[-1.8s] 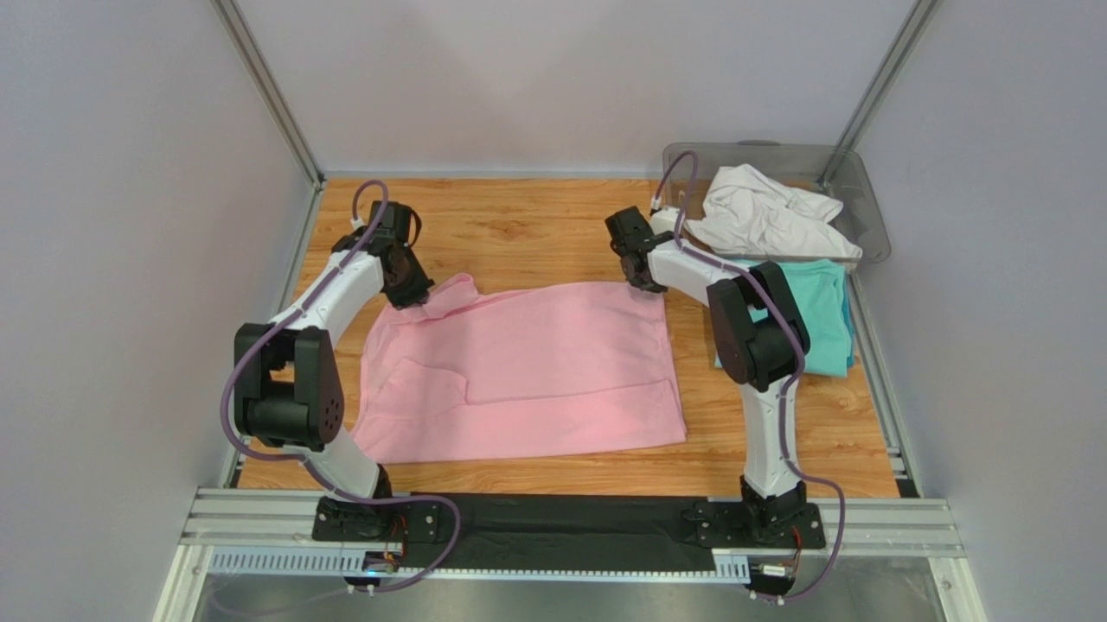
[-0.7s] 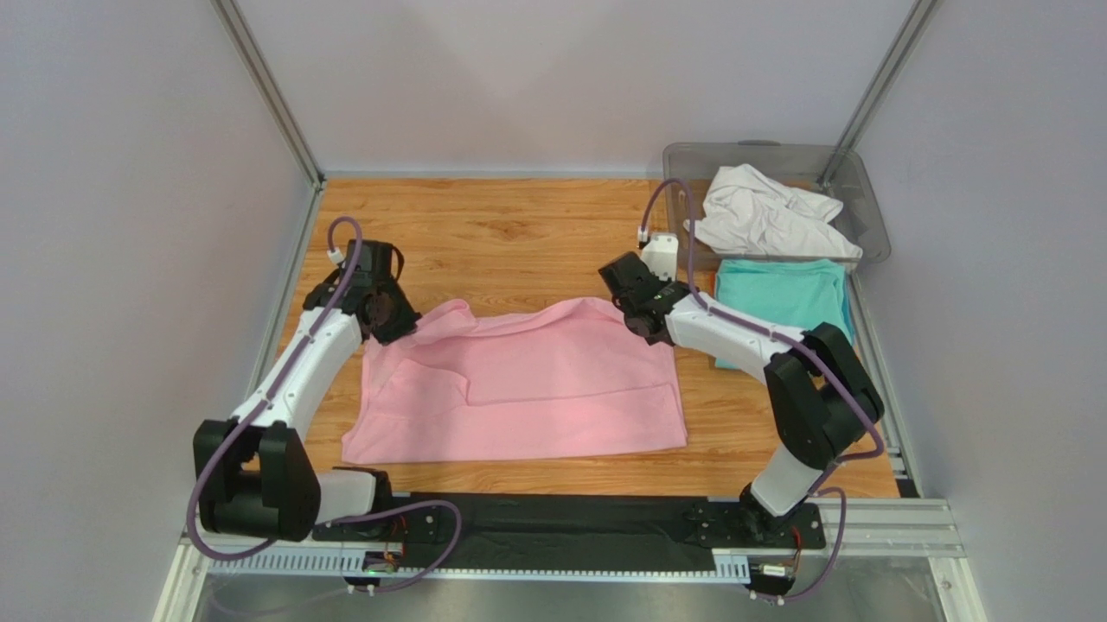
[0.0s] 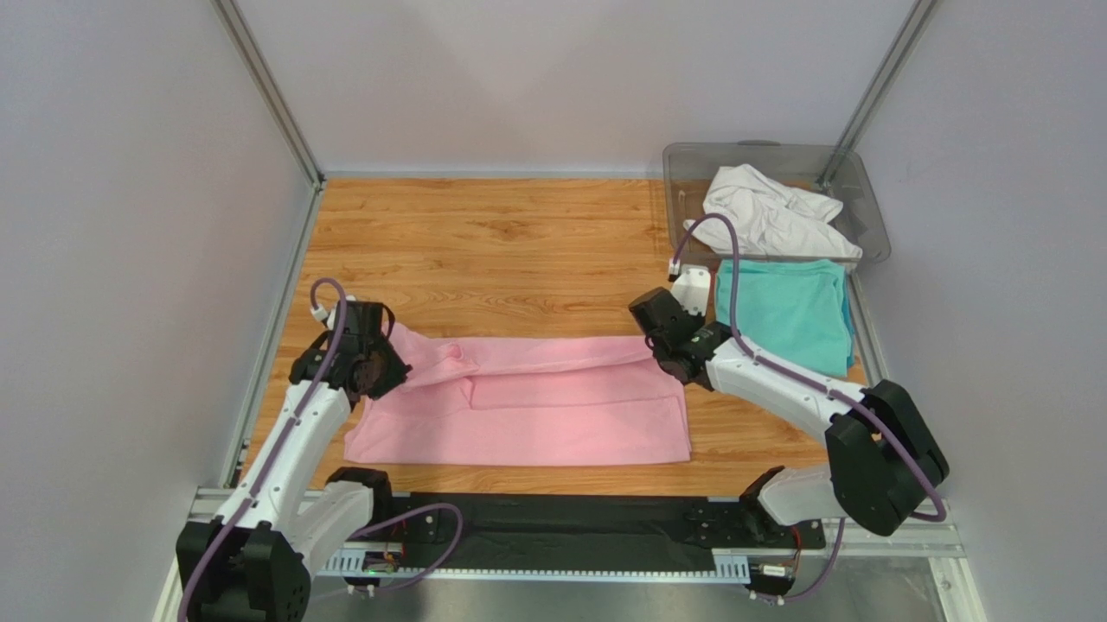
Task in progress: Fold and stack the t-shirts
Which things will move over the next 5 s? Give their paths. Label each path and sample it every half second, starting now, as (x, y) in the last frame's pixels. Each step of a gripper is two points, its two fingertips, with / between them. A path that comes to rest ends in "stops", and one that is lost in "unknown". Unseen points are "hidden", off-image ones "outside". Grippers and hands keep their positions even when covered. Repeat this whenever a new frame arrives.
pink t-shirt: (519, 399) (518, 400) (517, 401) (517, 401) (517, 401) (517, 401) (522, 399) (529, 382) (530, 375) stops
robot's left gripper: (401, 377)/(401, 377) (388, 413)/(420, 385) (385, 399)/(422, 367) (367, 407)/(405, 372) (364, 411)/(403, 375) (397, 392)/(434, 362) (428, 408)/(462, 379) (438, 357)/(472, 329) (499, 286)/(534, 265) (525, 273)/(560, 253) (480, 269)/(524, 250)
robot's right gripper: (678, 341)/(678, 341) (647, 370)/(688, 372) (505, 351)/(544, 336) (425, 400)/(448, 372) (439, 458)/(457, 426) (455, 422)/(482, 386) (576, 362)/(620, 357) (578, 378)/(621, 376) (536, 462)/(572, 444) (525, 466)/(560, 444) (545, 420)/(580, 395)

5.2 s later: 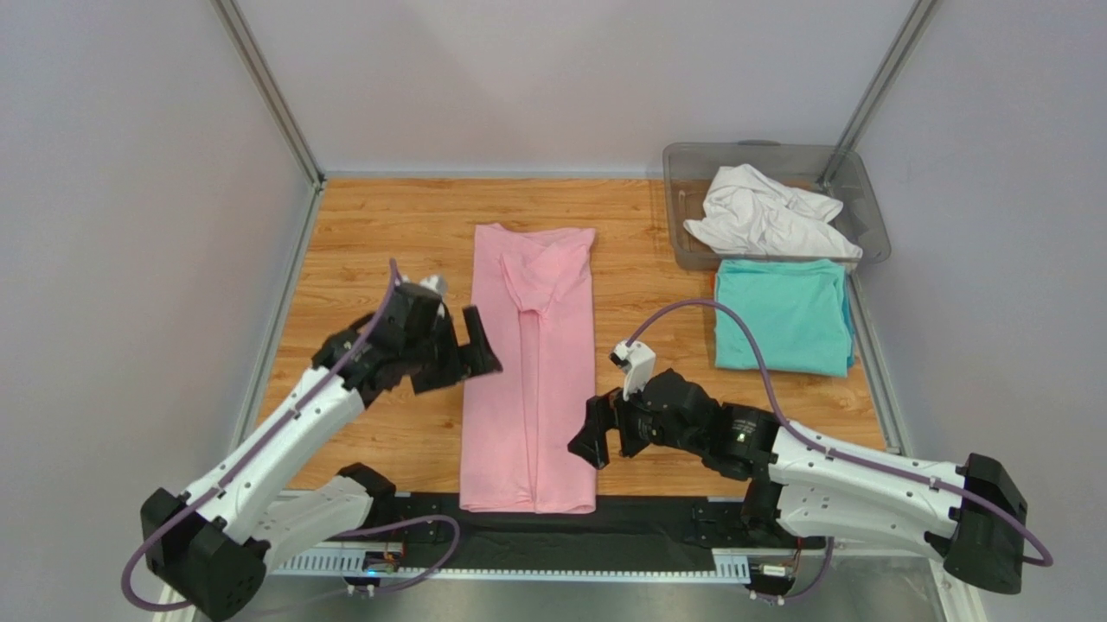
pink t-shirt: (529, 368) (529, 368) (529, 368) (529, 368) (531, 363) (533, 327) (533, 312) stops
robot's left gripper: (456, 380)/(500, 367) (448, 489)/(488, 477) (466, 510)/(472, 508) (473, 509)/(473, 509) (480, 490)/(480, 490) (494, 415)/(494, 415) (491, 349)/(491, 349) (492, 326)/(492, 326) (478, 322)/(498, 316) (463, 324)/(505, 310) (451, 379)/(491, 364)
robot's right gripper: (569, 447)/(605, 424) (577, 468)/(615, 450) (580, 485)/(616, 468) (583, 502)/(592, 497) (577, 482)/(577, 482) (572, 408)/(572, 408) (575, 345)/(575, 345) (578, 322)/(578, 322) (570, 310)/(589, 314) (550, 320)/(589, 321) (540, 359)/(578, 359)

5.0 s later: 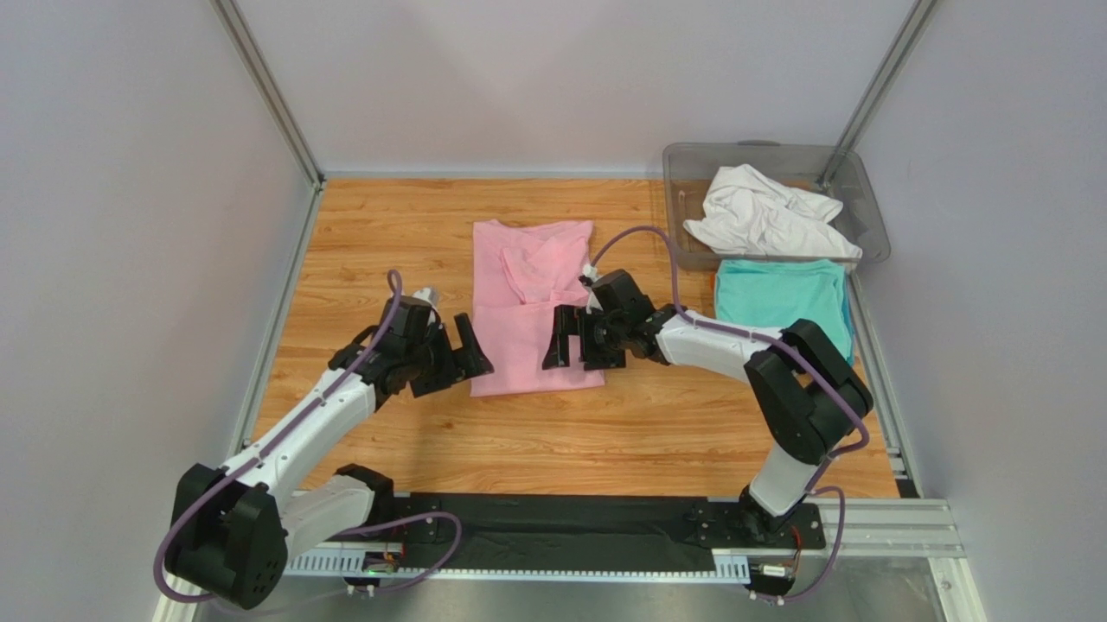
pink t-shirt: (534, 306) (534, 306) (534, 306) (535, 305) (536, 302) (535, 312) (552, 353) (549, 376) (550, 378) (555, 367) (560, 357)
robot's left gripper: (451, 382)/(491, 368) (457, 394)/(495, 380) (468, 404)/(487, 396) (484, 393)/(484, 393) (485, 391)/(485, 391) (481, 404)/(481, 404) (474, 417)/(474, 417) (459, 390)/(459, 390) (469, 347)/(469, 347) (490, 310)/(490, 310) (505, 304)/(512, 303)
robot's right gripper: (545, 364)/(583, 365) (552, 357)/(592, 356) (600, 375)/(641, 374) (600, 388)/(641, 387) (586, 374)/(617, 374) (599, 379)/(599, 379) (608, 424)/(608, 424) (608, 423)/(608, 423) (614, 386)/(614, 386) (619, 346)/(619, 346) (616, 330)/(627, 336)

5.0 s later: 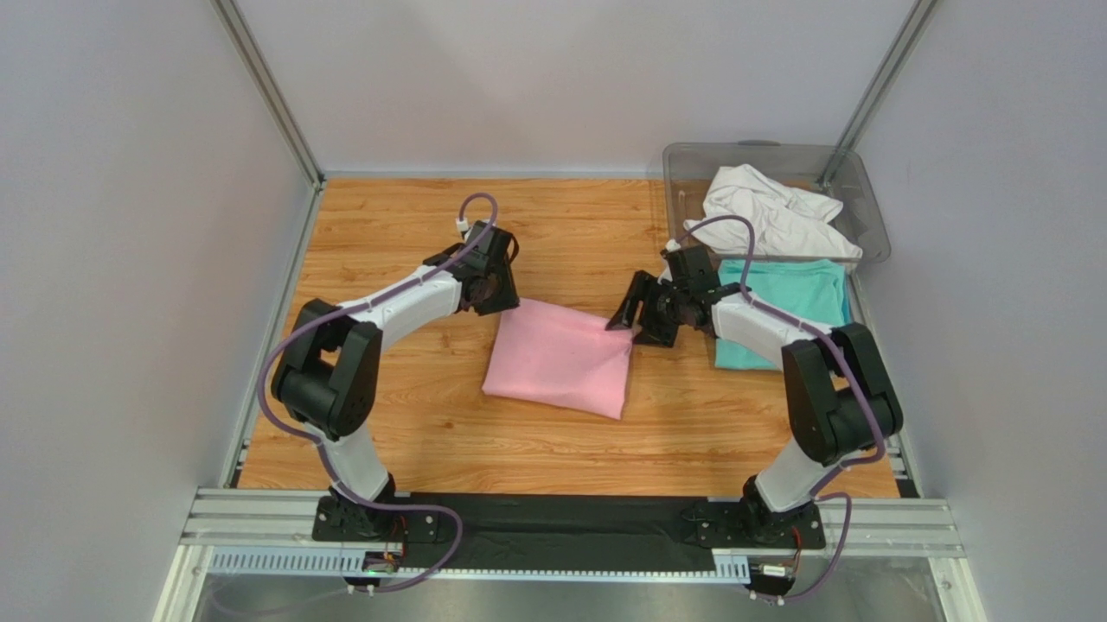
pink t-shirt: (560, 356) (560, 356) (560, 356) (560, 358) (561, 370) (559, 373) (558, 373) (553, 373) (549, 374) (612, 363) (705, 323)
robot's left gripper: (501, 306)/(516, 303) (487, 299)/(530, 289) (501, 348)/(542, 342) (508, 367)/(547, 360) (494, 381)/(536, 376) (413, 384)/(457, 369) (394, 408)/(435, 387) (394, 410)/(436, 390) (390, 414)/(431, 391) (384, 417)/(425, 392) (378, 418)/(419, 392)
robot's right gripper: (609, 327)/(632, 338) (603, 311)/(639, 324) (579, 349)/(614, 357) (576, 365)/(613, 372) (589, 336)/(632, 328) (637, 339)/(685, 333) (608, 362)/(649, 356) (589, 365)/(611, 361) (587, 365)/(588, 365) (657, 345)/(657, 345) (738, 300)/(739, 300)

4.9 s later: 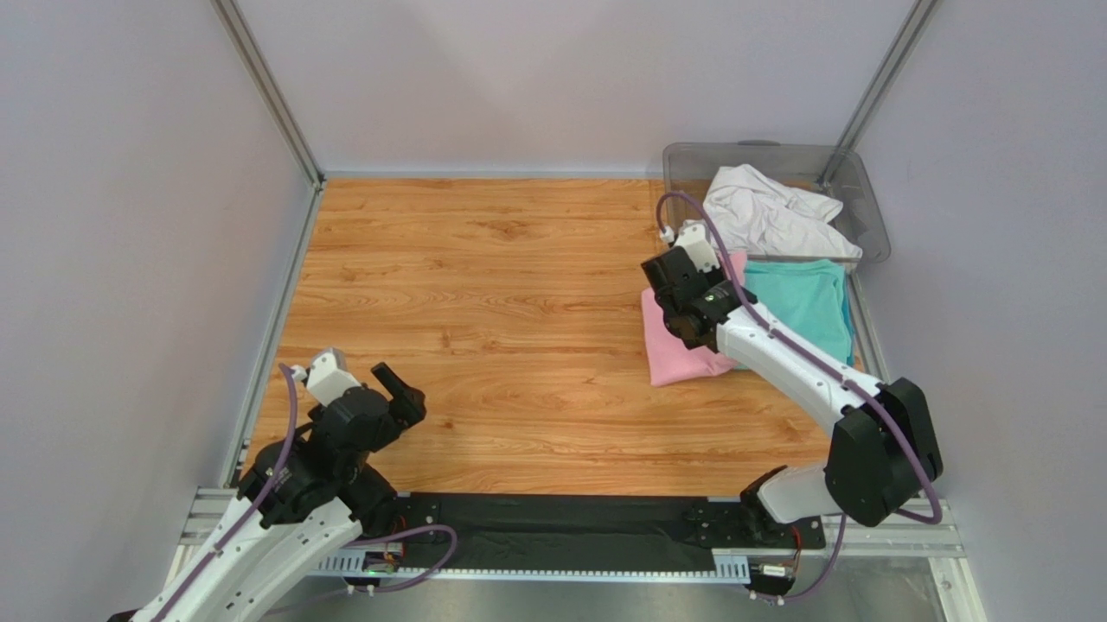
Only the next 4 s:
pink t-shirt: (702, 325) (729, 303) (749, 299) (766, 306) (776, 311) stops
robot's left gripper: (379, 418)/(420, 392) (377, 418)/(417, 391) (376, 417)/(415, 390) (376, 417)/(415, 390) (376, 417)/(415, 389) (375, 417)/(415, 389) (375, 418)/(416, 390) (391, 411)/(436, 390) (402, 393)/(444, 376)
robot's right gripper: (735, 302)/(735, 302) (753, 271)/(754, 271) (773, 266)/(774, 266) (812, 279)/(812, 279) (834, 295)/(834, 295) (819, 298)/(869, 303) (801, 271)/(855, 292) (736, 320)/(786, 341) (716, 346)/(763, 358)

